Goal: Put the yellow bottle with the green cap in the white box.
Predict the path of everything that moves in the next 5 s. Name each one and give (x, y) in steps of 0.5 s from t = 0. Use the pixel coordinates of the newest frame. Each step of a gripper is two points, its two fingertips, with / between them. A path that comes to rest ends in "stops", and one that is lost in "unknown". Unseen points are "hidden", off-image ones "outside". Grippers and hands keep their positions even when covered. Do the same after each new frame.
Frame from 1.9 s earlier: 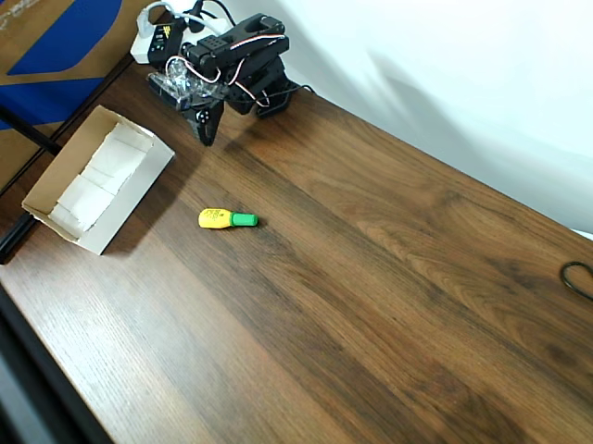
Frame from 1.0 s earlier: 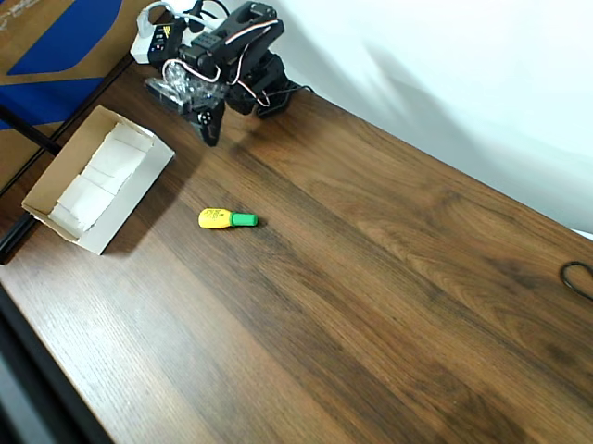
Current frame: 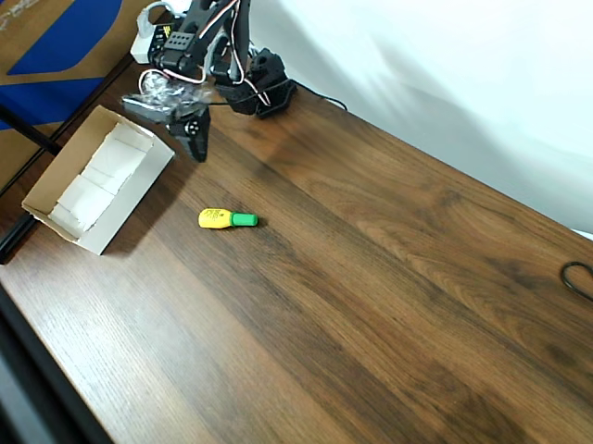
yellow bottle with green cap: (226, 219) (226, 219) (226, 219) (226, 219) (226, 219) (226, 219) (226, 219) (226, 219) (226, 219) (226, 216) (222, 207)
gripper: (158, 177)/(158, 177) (190, 200)/(203, 200) (202, 206)/(225, 206) (186, 205)/(208, 206) (205, 212)/(226, 214) (213, 224)/(234, 224) (215, 249)/(235, 250) (228, 252)/(248, 252) (231, 251)/(251, 251) (231, 248)/(252, 248) (240, 246)/(247, 246)

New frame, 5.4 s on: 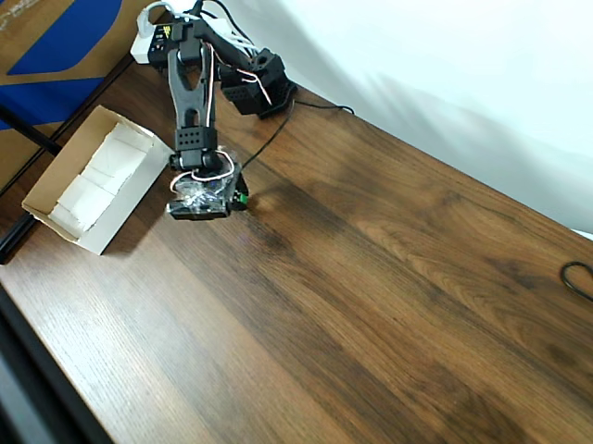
yellow bottle with green cap: (219, 201) (191, 185) (161, 164) (118, 132) (95, 124) (87, 133) (88, 147) (104, 163) (114, 173) stops
gripper: (232, 245)/(239, 245) (205, 234)/(212, 234) (149, 193)/(155, 195) (78, 140)/(82, 143) (47, 139)/(48, 144) (28, 149)/(29, 154) (40, 172)/(41, 177) (43, 175)/(46, 191) (58, 165)/(58, 165) (120, 153)/(120, 153) (122, 143)/(127, 147)

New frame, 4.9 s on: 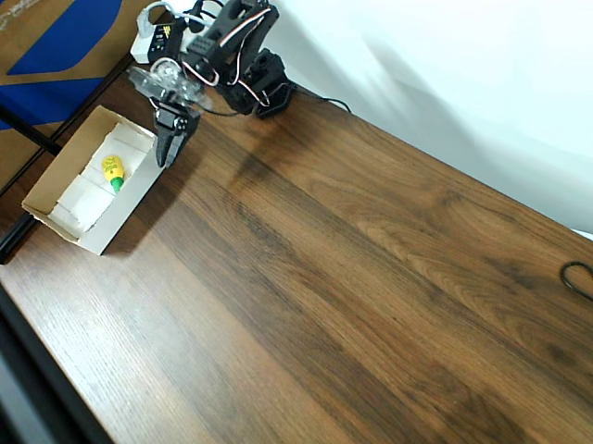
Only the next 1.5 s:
gripper: (119, 144)/(125, 148) (150, 159)/(150, 159) (187, 163)/(187, 163) (191, 161)/(191, 161)

